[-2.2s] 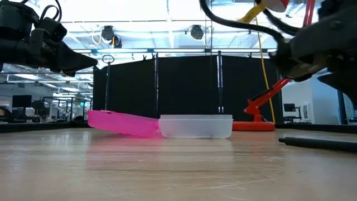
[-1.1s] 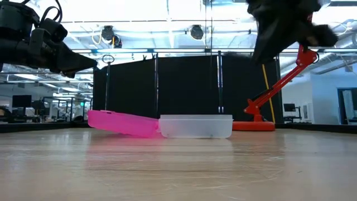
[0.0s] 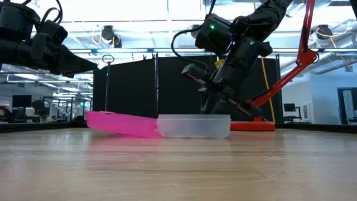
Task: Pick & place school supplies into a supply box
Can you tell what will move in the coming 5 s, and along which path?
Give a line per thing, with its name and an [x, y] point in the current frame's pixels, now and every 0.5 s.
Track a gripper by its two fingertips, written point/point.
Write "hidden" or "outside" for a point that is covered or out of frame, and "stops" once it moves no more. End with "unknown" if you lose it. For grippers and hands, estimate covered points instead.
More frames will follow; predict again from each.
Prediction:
robot's left gripper: [98, 67]/[97, 66] [98, 67]/[97, 67] [98, 74]/[98, 74] [97, 79]/[97, 79] [97, 67]/[97, 67] [93, 51]/[93, 51] [86, 38]/[86, 38] [87, 34]/[87, 34] [85, 45]/[85, 45] [86, 51]/[86, 51] [87, 51]/[86, 51]
robot's right gripper: [197, 125]/[200, 127] [193, 112]/[200, 118] [224, 35]/[224, 35] [244, 29]/[244, 29] [264, 47]/[264, 47] [274, 58]/[274, 58] [276, 51]/[276, 51] [282, 47]/[282, 47] [282, 49]/[282, 49] [279, 57]/[279, 57] [278, 57]/[278, 57]

